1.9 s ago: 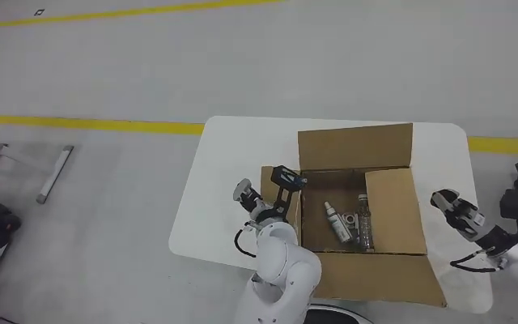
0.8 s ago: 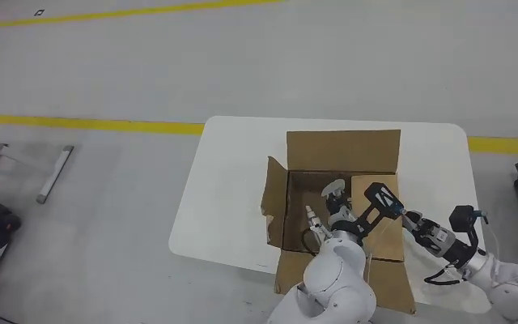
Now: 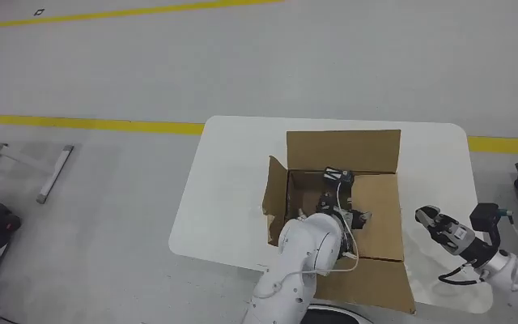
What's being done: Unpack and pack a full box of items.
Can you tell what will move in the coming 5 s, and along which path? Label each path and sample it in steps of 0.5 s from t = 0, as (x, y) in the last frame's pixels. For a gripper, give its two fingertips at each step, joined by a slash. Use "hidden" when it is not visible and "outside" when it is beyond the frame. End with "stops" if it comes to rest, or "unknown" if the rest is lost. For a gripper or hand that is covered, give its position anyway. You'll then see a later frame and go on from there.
left gripper: (370, 215)/(364, 220) (378, 215)/(371, 220) (380, 212)/(373, 216) (389, 207)/(384, 212) (435, 203)/(431, 207) (475, 238)/(470, 240) (471, 241)/(467, 242) (435, 211)/(430, 213) (364, 219)/(378, 222) (337, 226)/(360, 229) (338, 228)/(362, 230)
right gripper: (416, 214)/(421, 210) (414, 215)/(419, 211) (405, 218)/(410, 214) (397, 220)/(401, 215) (441, 207)/(448, 201) (460, 198)/(465, 194) (446, 197)/(452, 194) (442, 200)/(448, 198) (451, 204)/(462, 192) (439, 207)/(456, 194) (433, 205)/(446, 198)

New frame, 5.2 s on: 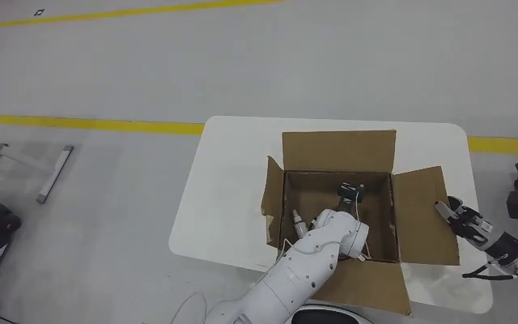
cardboard box: (339, 215) (338, 215) (344, 213) (357, 208) (363, 207) stops
clear plastic bottle: hidden hidden hidden (359, 214) (345, 185) (286, 167) (242, 193) (250, 205) (251, 213) (248, 234) (248, 236)
small white spray bottle: (303, 230) (302, 231) (304, 232) hidden hidden (321, 228) (325, 224) (332, 223) stops
left gripper: (338, 228)/(362, 230) (338, 226)/(358, 228) (342, 220)/(361, 223) (350, 211)/(371, 215) (333, 188)/(357, 190) (273, 173)/(299, 175) (231, 195)/(255, 197) (240, 207)/(263, 210) (241, 214)/(263, 217) (238, 232)/(257, 235) (237, 236)/(257, 238)
right gripper: (436, 203)/(444, 200) (434, 202)/(442, 199) (439, 196)/(448, 193) (453, 187)/(462, 185) (460, 186)/(469, 185) (461, 188)/(470, 186) (466, 187)/(476, 185) (469, 190)/(480, 185) (488, 191)/(497, 178) (464, 193)/(477, 179) (450, 198)/(464, 185)

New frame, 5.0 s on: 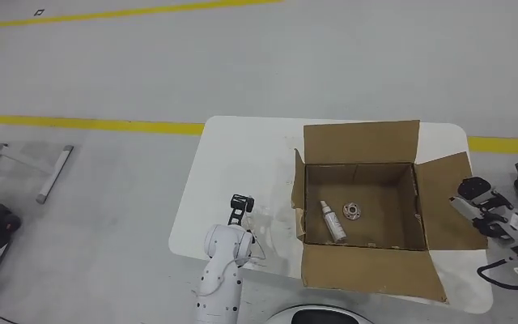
left gripper: (237, 236)/(257, 238) (227, 231)/(258, 235) (211, 221)/(250, 223) (208, 217)/(250, 219) stops
right gripper: (450, 198)/(464, 185) (442, 203)/(461, 181) (396, 189)/(404, 179) (359, 196)/(366, 189) (354, 203)/(361, 196) (348, 209)/(357, 202) (345, 213)/(355, 205) (341, 214)/(357, 203) (328, 217)/(361, 201) (326, 220)/(356, 205) (323, 223)/(350, 209)

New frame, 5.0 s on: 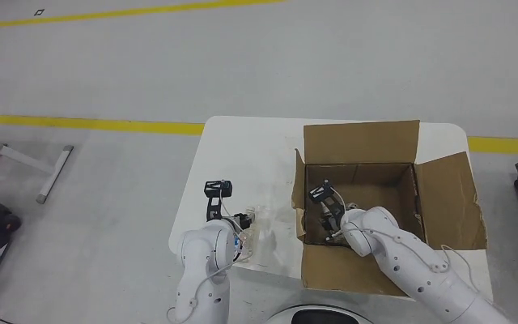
small white spray bottle: (333, 222) (333, 222) (331, 221) (346, 193) (375, 184) (414, 147) (508, 134) (516, 154) hidden (487, 253) (462, 271)
right gripper: (323, 223)/(350, 209) (323, 224)/(348, 211) (325, 224)/(338, 217) (339, 193)/(353, 186) (363, 183)/(380, 175) (402, 145)/(427, 135) (502, 117)/(516, 113) outside outside (477, 250)/(495, 246) (451, 261)/(469, 259)

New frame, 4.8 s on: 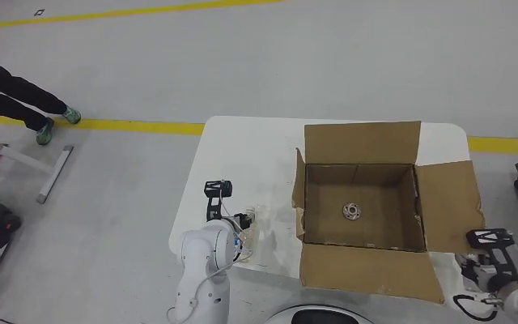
small white spray bottle: (467, 269) (453, 273) (453, 274) (450, 274) (449, 274) (449, 274) (450, 274) (450, 274) (450, 274) hidden hidden
right gripper: (457, 261)/(475, 258) (441, 262)/(460, 260) (441, 263)/(459, 261) (439, 264)/(459, 262) (443, 261)/(469, 258) (470, 245)/(505, 239) outside (423, 175)/(439, 168) (414, 180)/(426, 173) (385, 195)/(403, 183) (360, 206)/(387, 192)

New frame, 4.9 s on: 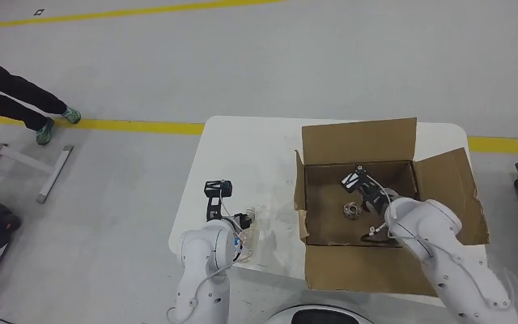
round metal flange: (352, 211) (352, 211) (352, 211) (352, 211) (352, 211) (352, 211) (352, 211) (351, 209) (360, 195) (375, 175) (415, 151)
right gripper: (363, 205)/(389, 191) (347, 211)/(377, 194) (346, 211)/(379, 188) (345, 213)/(372, 198) (345, 214)/(367, 201) (346, 215)/(363, 204) (346, 215)/(359, 206) (346, 214)/(358, 204) (355, 199)/(367, 190) (369, 179)/(382, 170) (411, 154)/(422, 143)

